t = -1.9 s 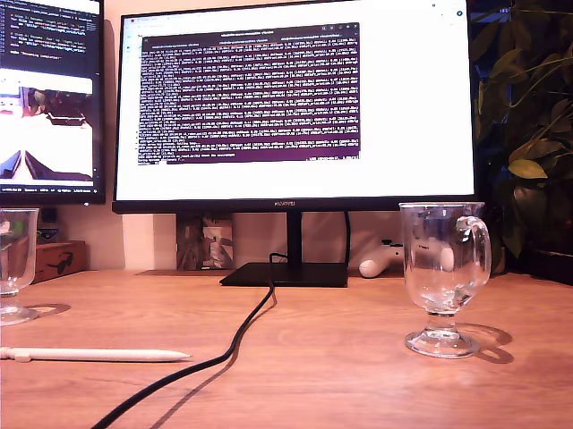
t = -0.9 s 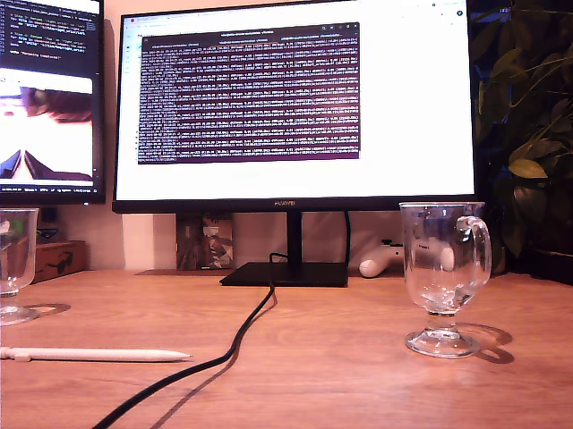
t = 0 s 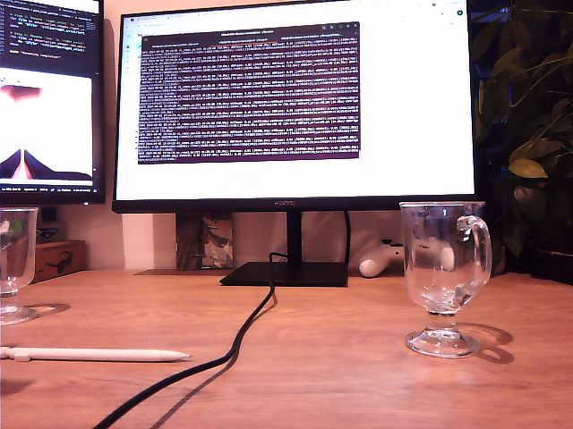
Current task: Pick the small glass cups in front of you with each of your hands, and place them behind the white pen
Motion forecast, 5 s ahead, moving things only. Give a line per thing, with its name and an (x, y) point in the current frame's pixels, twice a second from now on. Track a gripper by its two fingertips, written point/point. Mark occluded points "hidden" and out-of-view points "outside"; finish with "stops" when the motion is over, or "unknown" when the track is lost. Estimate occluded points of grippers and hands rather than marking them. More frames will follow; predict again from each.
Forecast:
clear glass cup with handle: (445, 276) (445, 276) (445, 276) (444, 275) (440, 272) (436, 269) (433, 268) (430, 267) (427, 267) (425, 267) (409, 266)
clear glass cup with handle: (9, 263) (9, 263) (9, 263) (9, 263) (9, 263) (9, 263) (9, 263) (9, 263) (9, 263) (6, 262) (24, 243)
right gripper: outside outside (456, 223)/(501, 234) (455, 245)/(495, 253) (453, 259)/(483, 260) (450, 255)/(471, 249) (448, 254)/(468, 248) (443, 252)/(465, 248) (441, 251)/(462, 247) (439, 250)/(460, 246) (422, 248)/(444, 245)

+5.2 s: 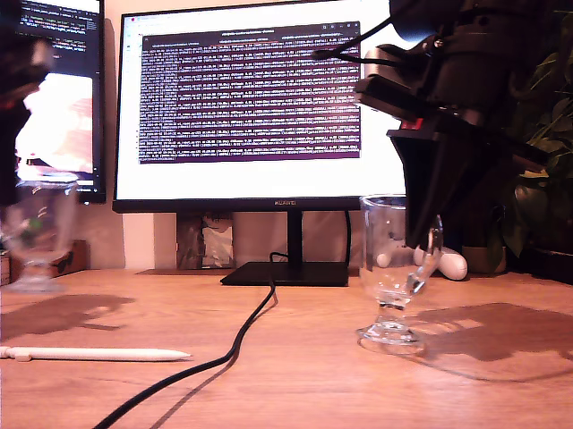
clear glass cup with handle: (398, 265) (358, 259) (318, 253) (281, 241) (248, 222) (215, 202) (204, 222) (194, 243) (186, 265) (182, 270) (181, 271)
clear glass cup with handle: (38, 231) (62, 243) (87, 256) (99, 265) (94, 267) (90, 270) (98, 270) (107, 269) stops
left gripper: (13, 206)/(2, 207) (37, 221)/(25, 222) (62, 236)/(49, 237) (76, 245)/(60, 247) (74, 247)/(54, 249) (73, 248)/(48, 251) (64, 203)/(40, 208) (55, 157)/(31, 166) (42, 148)/(19, 156) (39, 148)/(14, 155) (20, 150)/(6, 157)
right gripper: (412, 248)/(433, 244) (372, 234)/(393, 231) (332, 220)/(352, 217) (295, 205)/(315, 203) (262, 188)/(283, 187) (229, 171)/(251, 172) (216, 190)/(238, 189) (203, 210)/(225, 207) (192, 248)/(217, 247) (169, 242)/(212, 250) (224, 191)/(257, 207)

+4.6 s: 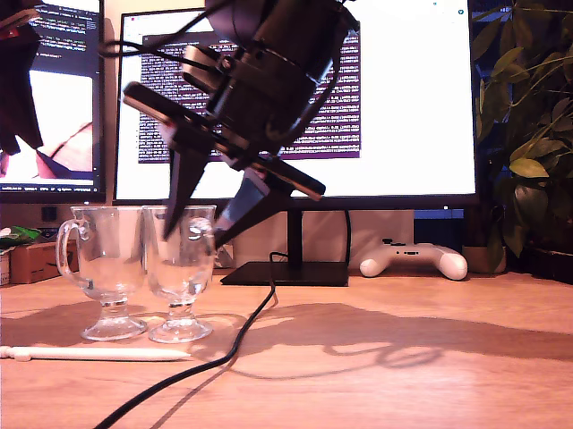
left gripper: (39, 148)/(13, 155) (15, 151)/(4, 158) outside outside outside outside outside outside outside outside outside
right gripper: (165, 240)/(211, 251) (239, 178)/(268, 196) outside outside outside outside outside outside outside outside outside

